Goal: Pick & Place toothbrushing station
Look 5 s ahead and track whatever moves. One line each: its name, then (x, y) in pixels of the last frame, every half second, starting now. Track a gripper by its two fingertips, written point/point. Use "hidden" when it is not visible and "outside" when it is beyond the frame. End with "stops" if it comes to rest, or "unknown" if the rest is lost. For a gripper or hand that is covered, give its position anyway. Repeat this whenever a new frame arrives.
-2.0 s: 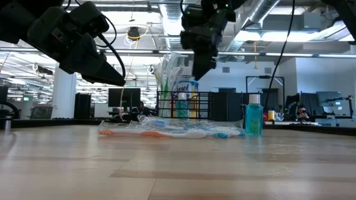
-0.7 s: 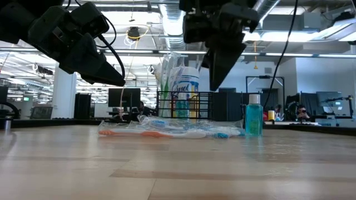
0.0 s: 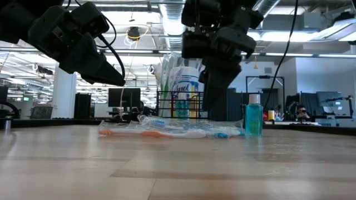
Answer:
wrapped orange toothbrush: (154, 132) (154, 132) (155, 125) (157, 119) (160, 96) (158, 68) (152, 65) (151, 65) (150, 66) (174, 77) (198, 88)
robot's left gripper: (124, 83)/(121, 79) (124, 83)/(121, 79) (124, 83)/(122, 79) (125, 83)/(122, 79) (132, 69)/(130, 63) (154, 32)/(152, 23) (164, 31)/(163, 24) (179, 53)/(179, 35) (185, 66)/(187, 49) (203, 70)/(204, 58) (204, 65)/(204, 64)
robot's right gripper: (207, 107)/(204, 110) (210, 130)/(207, 132) (208, 132)/(208, 132) (206, 108)/(206, 108) (205, 69)/(205, 69) (211, 49)/(211, 49) stops

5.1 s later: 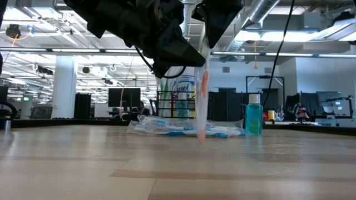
wrapped orange toothbrush: (203, 90) (200, 90) (197, 93) (170, 72) (166, 67) (162, 62) (158, 57) (159, 61) (162, 69) (163, 79) (162, 83)
robot's left gripper: (204, 64)/(204, 64) (203, 64)/(203, 64) (201, 66)/(201, 66) (172, 45)/(172, 45) (157, 29)/(157, 29) (156, 41)/(156, 41) (155, 33)/(155, 33) (155, 39)/(155, 39) (162, 48)/(162, 48) (165, 55)/(165, 55) (161, 65)/(161, 65)
robot's right gripper: (209, 47)/(209, 47) (212, 48)/(212, 48) (219, 30)/(216, 33) outside/(219, 2) outside outside outside outside/(218, 4) stops

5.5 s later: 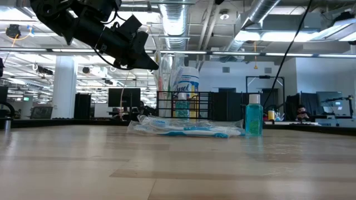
wrapped purple toothbrush: (188, 125) (188, 125) (188, 125) (188, 125) (188, 125) (188, 125) (188, 125) (188, 125) (188, 125) (189, 122) (190, 116)
robot's left gripper: (158, 68)/(158, 68) (158, 79)/(159, 79) (158, 71)/(160, 71) (157, 72)/(162, 70) (154, 73)/(160, 72) (149, 72)/(151, 70) (144, 105)/(144, 107) (143, 111)/(143, 112) (141, 121)/(140, 123) (142, 121)/(142, 122) (143, 115)/(143, 115)

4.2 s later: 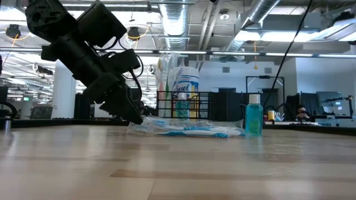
wrapped purple toothbrush: (188, 125) (189, 119) (190, 114) (195, 77) (200, 40) (192, 51) (183, 62) (174, 73) (171, 75) (167, 76) (166, 77)
robot's left gripper: (142, 121)/(141, 123) (142, 121)/(142, 121) (146, 93)/(146, 93) (147, 43)/(147, 43) (155, 25)/(155, 25) (152, 24)/(152, 24) (151, 24)/(151, 24) (151, 26)/(151, 26) (148, 27)/(148, 27) stops
robot's right gripper: outside/(212, 1) outside/(212, 1) outside/(211, 2) outside (192, 12)/(190, 16) (179, 13)/(178, 17) (173, 18)/(172, 23) (171, 39)/(171, 42) (165, 37)/(167, 40) (165, 33)/(169, 35) (159, 36)/(163, 39)

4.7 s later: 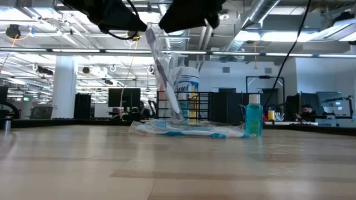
wrapped purple toothbrush: (166, 77) (166, 77) (166, 77) (166, 76) (167, 74) (179, 66) (193, 56) (196, 60) (199, 64) (200, 70) (201, 80)
robot's left gripper: (147, 28)/(147, 28) (147, 27)/(147, 27) (147, 27)/(147, 27) (147, 26)/(147, 26) (147, 24)/(147, 23) (137, 24)/(137, 21) (132, 23)/(132, 20) stops
robot's right gripper: (161, 28)/(165, 31) (157, 33)/(162, 37) (151, 44)/(156, 47) (152, 47)/(154, 48) (153, 47)/(153, 47) (161, 43)/(161, 43) (186, 26)/(186, 26) (195, 33)/(195, 33) (196, 40)/(196, 40) (198, 49)/(198, 49) (203, 60)/(203, 60)

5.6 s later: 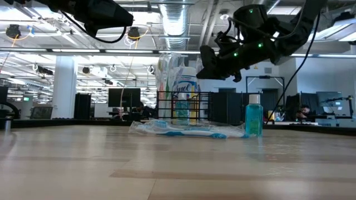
robot's left gripper: (133, 22)/(133, 18) (133, 22)/(133, 18) (133, 22)/(133, 19) (133, 23)/(133, 19) (125, 42)/(124, 39) (121, 73)/(120, 71) (125, 108)/(125, 108) (128, 117)/(129, 117) (130, 120)/(131, 118) (134, 132)/(135, 132) (135, 133)/(135, 133)
robot's right gripper: (197, 77)/(197, 77) (196, 78)/(198, 79) (193, 77)/(198, 79) (198, 68)/(203, 70) (208, 45)/(213, 49) (210, 30)/(213, 36) (213, 23)/(214, 30) (213, 22)/(215, 28) (213, 22)/(214, 28) stops

